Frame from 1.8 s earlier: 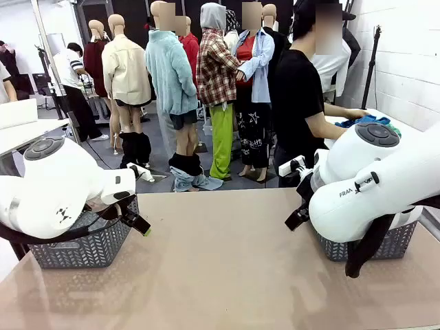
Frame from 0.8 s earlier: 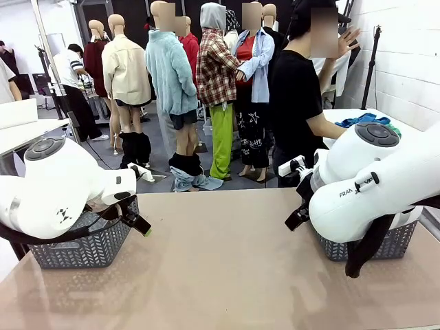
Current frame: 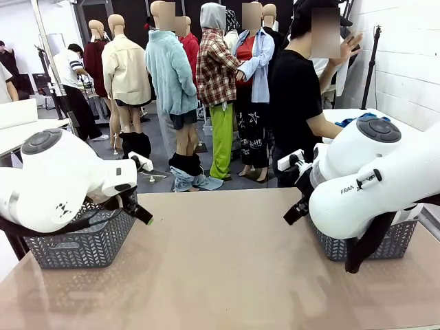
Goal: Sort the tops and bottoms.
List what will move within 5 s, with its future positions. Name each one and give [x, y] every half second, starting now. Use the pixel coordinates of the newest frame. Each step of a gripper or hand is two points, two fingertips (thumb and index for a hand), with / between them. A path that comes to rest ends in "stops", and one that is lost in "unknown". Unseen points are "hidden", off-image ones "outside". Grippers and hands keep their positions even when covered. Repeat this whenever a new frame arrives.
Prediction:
white plastic basket: hidden hidden [364, 140] [364, 140] [364, 140] [364, 140] [364, 140] [362, 140] [347, 137] [328, 135] [296, 137]
blue sweatshirt: [360, 128] hidden [360, 128] [360, 128] [360, 128] [360, 128] [358, 128] [357, 129] [345, 125] [330, 122] [300, 124]
green drawstring garment: hidden hidden [386, 133] [386, 133] [386, 133] [386, 133] [384, 133] [382, 133] [361, 130] [336, 128] [295, 130]
dark blue garment: [364, 124] hidden [364, 124] [364, 124] [364, 124] [364, 124] [362, 124] [360, 124] [349, 121] [333, 118] [303, 120]
hand on the left: [368, 133]/[379, 140] [370, 132]/[381, 138] [374, 131]/[385, 134] [370, 133]/[383, 139] [369, 134]/[382, 141] [369, 134]/[382, 141] [371, 132]/[382, 142] [368, 140]/[377, 144] [345, 135]/[356, 138] [316, 130]/[327, 133] [268, 127]/[276, 132]
hand on the right: [342, 43]/[353, 34] [338, 99]/[348, 95] [339, 120]/[351, 120] [338, 122]/[351, 123] [338, 122]/[351, 123] [338, 122]/[351, 123] [337, 122]/[349, 122] [332, 125]/[342, 126] [324, 118]/[335, 120] [316, 112]/[328, 115] [307, 112]/[316, 119]
robot's left gripper: [149, 221]/[128, 207] [131, 176]/[108, 162] [70, 156]/[41, 146] [6, 171]/outside outside stops
robot's right gripper: [309, 205]/[287, 221] [325, 159]/[298, 172] [411, 140]/[374, 143] outside/[433, 173] outside/[435, 186] stops

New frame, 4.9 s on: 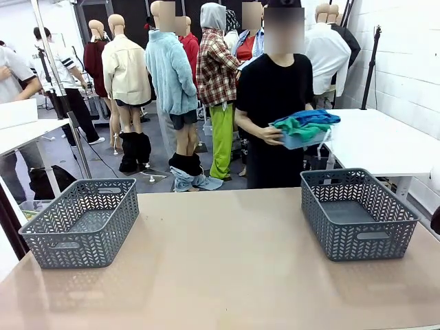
white plastic basket: [302, 135] [272, 143] [242, 150] [224, 160] [223, 174] [219, 186] [216, 218] [214, 215] [212, 174] [213, 135] [214, 149]
blue sweatshirt: [306, 123] [278, 129] [249, 136] [232, 147] [230, 165] [226, 189] [224, 232] [223, 228] [224, 221] stops
green drawstring garment: [301, 129] [268, 135] [235, 142] [214, 157] [212, 181] [209, 203] [212, 230] [212, 230] [213, 228] stops
dark blue garment: [309, 119] [281, 125] [254, 132] [236, 142] [234, 159] [229, 186] [222, 244] stops
hand on the left: [274, 126]/[283, 131] [243, 127]/[247, 137] [212, 128]/[210, 142] [190, 137]/[185, 152] [182, 159]/[178, 171] [173, 184]/[173, 199] [168, 208]/[163, 221] [176, 196]/[162, 216] [171, 171]/[165, 186] [171, 141]/[171, 151] [176, 135]/[171, 146]
hand on the right: [311, 109]/[321, 116] [292, 124]/[298, 131] [273, 138]/[274, 146] [263, 149]/[261, 159] [266, 158]/[267, 171] [270, 179]/[274, 194] [265, 207]/[269, 220] [261, 195]/[267, 214] [260, 161]/[264, 180] [260, 127]/[261, 141] [254, 127]/[258, 141]

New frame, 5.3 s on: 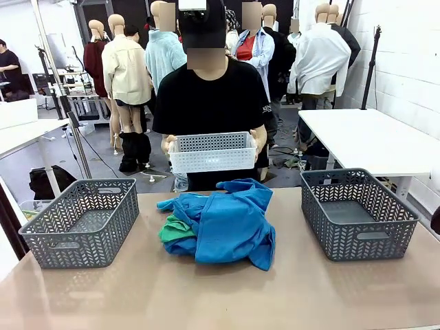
white plastic basket: [212, 152] [210, 155] [225, 155] [266, 144] [299, 134] [331, 124] [363, 126] [368, 133] stops
hand on the left: [175, 138]/[169, 148] [173, 140]/[168, 151] [186, 142]/[188, 153] [235, 135]/[249, 147] [288, 127]/[303, 136] [341, 119]/[357, 126] [376, 123]/[389, 129] [382, 131]/[390, 136] [340, 149]/[344, 155] [298, 168]/[297, 173] [256, 183]/[252, 189]
hand on the right: [251, 131]/[256, 145] [249, 135]/[252, 149] [258, 133]/[263, 145] [285, 123]/[291, 133] [302, 115]/[311, 122] [319, 106]/[331, 111] [346, 109]/[357, 114] [353, 118]/[364, 122] [339, 131]/[347, 135] [325, 145]/[331, 149] [310, 159]/[313, 164]

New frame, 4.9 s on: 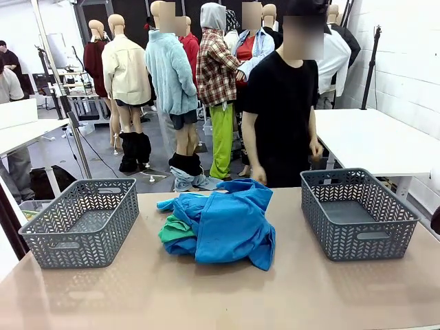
hand on the left: [264, 182]/[260, 188] [226, 186]/[222, 190] [208, 189]/[204, 194] [202, 191]/[199, 197] [196, 193]/[192, 200] [189, 195]/[186, 202] stops
hand on the right: [314, 155]/[318, 160] [293, 173]/[296, 177] [281, 185]/[284, 190] [276, 190]/[279, 195] [273, 190]/[276, 196] [269, 191]/[272, 197] stops
robot's left gripper: outside outside outside outside [1, 159]/outside [89, 126]/[66, 104] [164, 157]/[151, 131] [154, 148]/[140, 122] [197, 164]/[186, 139] [220, 183]/[216, 161] [211, 197]/[210, 176]

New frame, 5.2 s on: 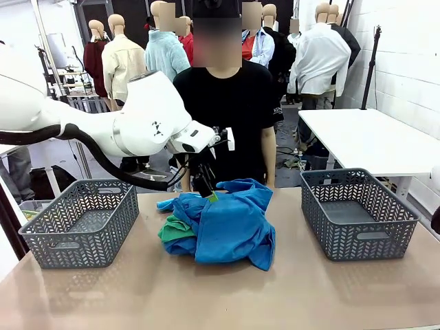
blue sweatshirt: [224, 220] [224, 220] [224, 220] [224, 220] [225, 219] [225, 208] [226, 183] [232, 128] [237, 73] [240, 64] [241, 67]
hand on the left: [190, 195]/[186, 202] [190, 195]/[186, 202] [190, 195]/[186, 202] [190, 195]/[187, 202] [190, 195]/[187, 202] [191, 195]/[187, 202] [192, 195]/[188, 201] [196, 191]/[190, 198] [199, 188]/[192, 195] [168, 178]/[160, 188] [129, 167]/[120, 179]
robot's left gripper: [214, 200]/[212, 179] [212, 210]/[208, 190] [214, 222]/[211, 202] [215, 221]/[212, 204] [217, 216]/[216, 208] [219, 206]/[219, 205] [226, 150]/[226, 149] [236, 51]/[235, 50] outside outside outside

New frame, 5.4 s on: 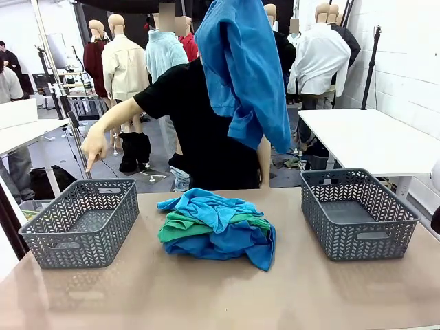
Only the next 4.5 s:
blue sweatshirt: [243, 69] [243, 68] [243, 68] [203, 59] [113, 70] [71, 115] [72, 135] [74, 136] [63, 163] [54, 191]
hand on the left: [97, 158]/[87, 172] [92, 161]/[83, 175] [95, 158]/[86, 172] [102, 153]/[93, 166] [106, 150]/[97, 163] [108, 148]/[99, 162] [109, 148]/[100, 162] stops
hand on the right: [261, 190]/[265, 197] [261, 190]/[264, 196] [263, 190]/[266, 196] [266, 190]/[269, 197] [268, 190]/[271, 197] stops
robot's left gripper: outside outside outside outside outside [57, 62]/[56, 61] [63, 84]/[62, 83] [60, 84]/[59, 83] [36, 102]/[35, 101] [45, 156]/[45, 155]

